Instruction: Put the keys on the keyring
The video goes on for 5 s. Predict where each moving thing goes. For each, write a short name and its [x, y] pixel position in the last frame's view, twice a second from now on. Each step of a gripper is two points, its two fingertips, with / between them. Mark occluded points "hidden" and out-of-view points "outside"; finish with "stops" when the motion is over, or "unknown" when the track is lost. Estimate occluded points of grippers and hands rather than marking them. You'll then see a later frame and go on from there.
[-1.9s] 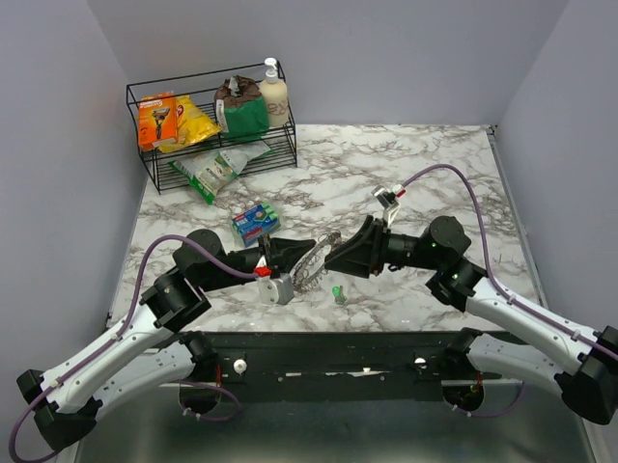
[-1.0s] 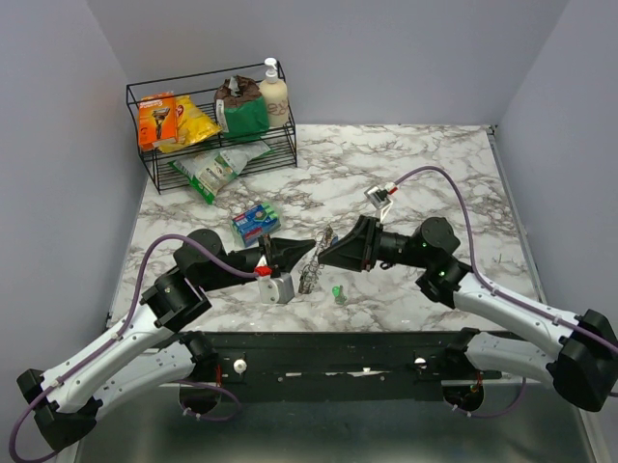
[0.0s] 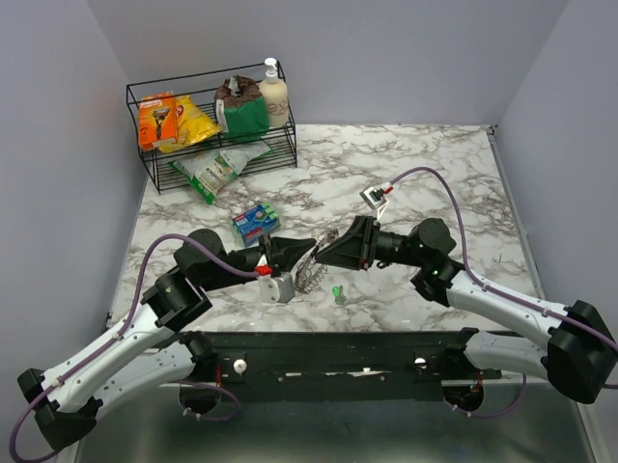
metal disc with keyrings: [317, 260] [316, 259] [318, 259] [321, 256] [325, 252] [328, 252] [333, 248] [337, 244] stops
robot's left gripper: [317, 242]/[317, 242] [317, 242]/[317, 242] [317, 242]/[317, 242] [313, 235]/[316, 247] [302, 212]/[317, 254] [298, 201]/[319, 239] [310, 204]/[327, 231] [318, 216]/[323, 230] [317, 233]/[322, 240] [321, 241]/[324, 247] [324, 243]/[326, 245]
robot's right gripper: [316, 257]/[315, 256] [315, 258]/[314, 257] [315, 259]/[315, 259] [318, 260]/[318, 260] [320, 255]/[320, 255] [321, 261]/[321, 261] [324, 255]/[324, 255] [329, 246]/[329, 246] stops

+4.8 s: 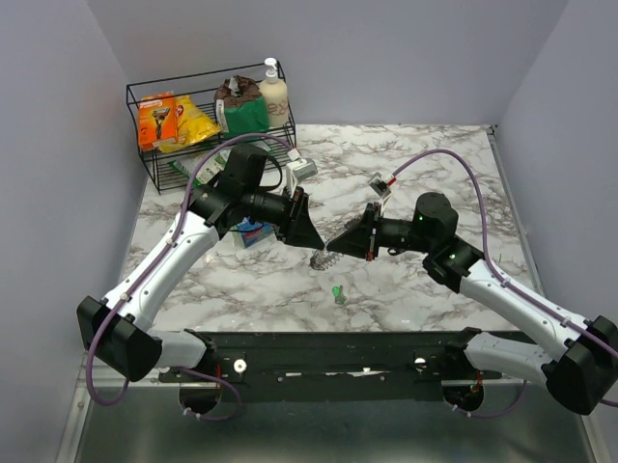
metal disc with keyrings: [337, 244] [338, 245] [341, 243] [345, 233] [346, 230] [345, 230] [340, 236] [337, 241] stops
robot's left gripper: [323, 242]/[325, 245] [326, 245]/[326, 245] [327, 240]/[327, 240] [329, 232]/[329, 232] [332, 226]/[332, 226] [332, 226]/[332, 226] [331, 226]/[331, 226] [331, 231]/[331, 231] [332, 232]/[332, 232] stops
robot's right gripper: [328, 245]/[328, 245] [328, 245]/[328, 245] [327, 244]/[328, 242] [331, 249]/[334, 240] [330, 247]/[331, 242] [332, 241]/[333, 238] stops

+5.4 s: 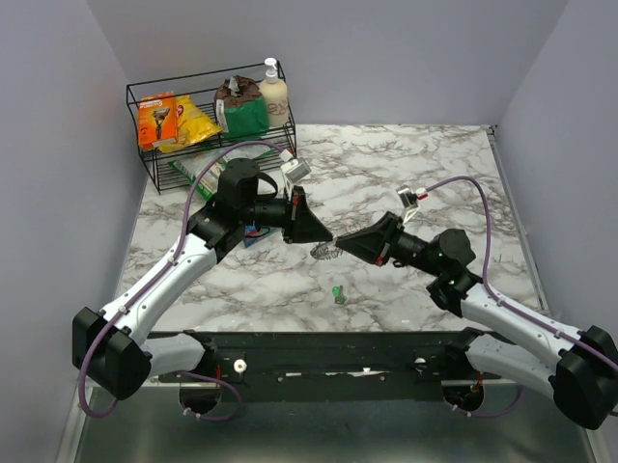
metal disc with keyrings: [342, 242] [333, 254] [317, 268] [314, 271] [315, 270] [316, 268] [317, 266] [316, 265] [315, 265] [316, 261] [313, 259]
blue-tagged key: hidden hidden [343, 278] [345, 279] [348, 280] [348, 279] hidden hidden [349, 265] hidden hidden
robot's left gripper: [333, 236]/[333, 236] [329, 248]/[329, 248] [324, 259]/[324, 259] [326, 255]/[326, 255] [327, 257]/[327, 257] [327, 252]/[327, 252] [324, 248]/[324, 248] [321, 247]/[321, 247] [320, 245]/[320, 245] [313, 241]/[313, 241] [313, 239]/[313, 239]
robot's right gripper: [338, 240]/[338, 238] [338, 250]/[338, 249] [333, 256]/[333, 256] [331, 259]/[331, 258] [328, 257]/[329, 256] [333, 264]/[334, 263] [331, 264]/[332, 265] [326, 267]/[328, 270] [329, 250]/[330, 251] [326, 256]/[329, 258] [319, 253]/[321, 254]

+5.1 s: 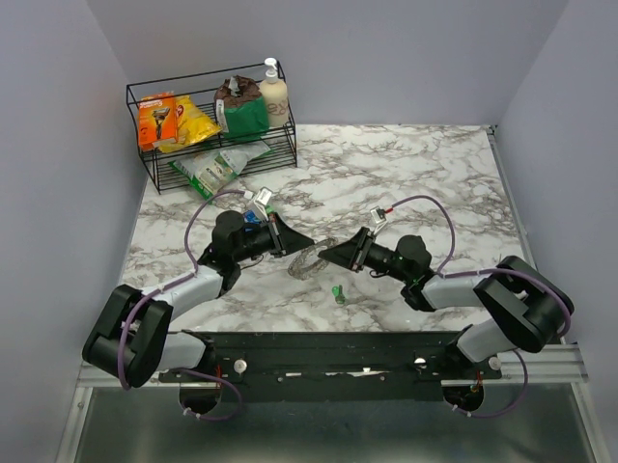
metal disc with keyrings: [313, 258] [313, 260] [314, 260] [315, 259] [316, 259] [316, 259] [316, 261] [318, 263] [325, 255] [331, 252] [331, 251]
red-tagged key: hidden hidden hidden [346, 257] hidden hidden hidden [347, 268] [353, 264] stops
robot's left gripper: [313, 239]/[313, 239] [314, 242]/[314, 242] [316, 241]/[316, 241] [316, 241]/[316, 241] [317, 241]/[317, 241] [316, 240]/[316, 240] [310, 233]/[319, 236] [311, 236]/[317, 238] [307, 200]/[313, 209] [319, 210]/[324, 224] [332, 218]/[336, 229]
robot's right gripper: [319, 253]/[321, 254] [324, 245]/[329, 242] [321, 246]/[326, 243] [319, 239]/[324, 235] [319, 244]/[321, 241] [318, 244]/[318, 244] [318, 246]/[318, 246] [320, 246]/[320, 246] [331, 229]/[331, 229] [342, 230]/[342, 230] [342, 230]/[342, 230]

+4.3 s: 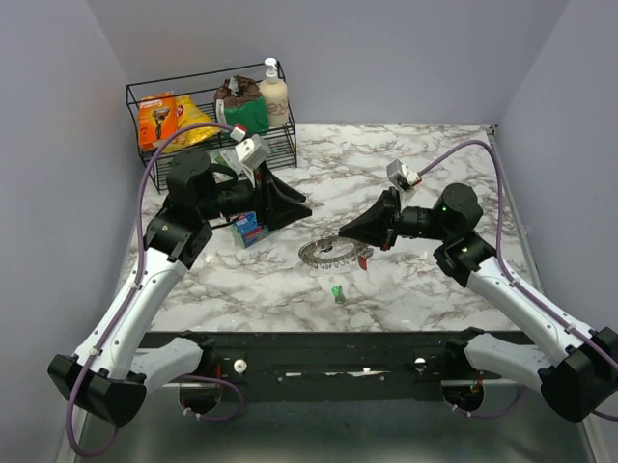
metal disc with keyrings: [331, 252] [331, 251] [331, 251] [336, 244] [342, 240] [345, 244] [344, 248] [342, 249] [341, 250] [335, 251] [328, 248]
blue-tagged key: [368, 253] [366, 256] [365, 258] [369, 256] [372, 256] [376, 265] [375, 269] [372, 268] [371, 267] [363, 263] [362, 258]
red-tagged key: [363, 261] [359, 262] [355, 263] [360, 261] [363, 259] [368, 268] [368, 274] [364, 274] [362, 274] [356, 267] [354, 260]
robot's left gripper: [306, 198]/[312, 210] [330, 219]/[334, 230] [335, 221]/[338, 232] [333, 234]/[337, 243] [336, 228]/[342, 238] [336, 221]/[343, 231] [341, 222]/[345, 228] [343, 225]/[344, 227] [344, 225]/[344, 225] [336, 231]/[336, 231] [330, 228]/[330, 228]
robot's right gripper: [340, 230]/[340, 230] [343, 229]/[343, 229] [343, 225]/[343, 225] [344, 219]/[344, 219] [347, 220]/[347, 220] [348, 223]/[348, 223] [348, 224]/[348, 224] [347, 224]/[347, 224] [347, 224]/[347, 224] [350, 229]/[353, 217] [354, 238]/[357, 224]

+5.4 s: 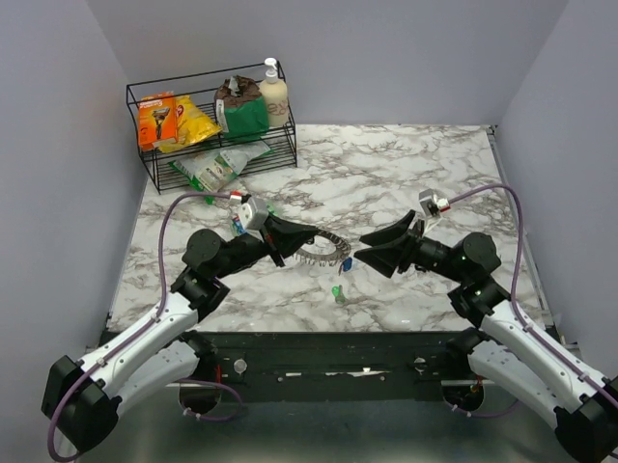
metal disc with keyrings: [320, 246] [309, 242] [298, 238] [289, 235] [291, 239] [294, 243] [293, 243] [289, 246] [292, 250] stops
green-tagged key: [339, 294] [339, 294] [339, 294] [339, 294] [338, 294] [338, 294] [339, 294] [338, 287] [327, 273] [317, 262] [309, 253]
blue-tagged key: [346, 264] [335, 255] [324, 246] [316, 239] [320, 244] [323, 249] [321, 246] [317, 249] [320, 257] [320, 256] [323, 261]
red-tagged key: [341, 267] hidden hidden hidden hidden [319, 253] hidden hidden [316, 262] hidden hidden
robot's left gripper: [318, 228]/[318, 228] [312, 232]/[312, 232] [301, 225]/[301, 225] [289, 218]/[289, 218] [289, 221]/[289, 221] [290, 221]/[290, 221] [288, 223]/[288, 223] [288, 229]/[288, 229] [290, 230]/[290, 230] [291, 231]/[291, 231] [294, 235]/[294, 235]
robot's right gripper: [356, 251]/[361, 237] [355, 270]/[363, 260] [347, 293]/[357, 288] [342, 300]/[352, 294] [339, 298]/[346, 294] [342, 297]/[343, 297] [340, 290]/[340, 290] [337, 279]/[337, 279] [329, 267]/[329, 267] [314, 252]/[314, 252] [306, 244]/[306, 244]

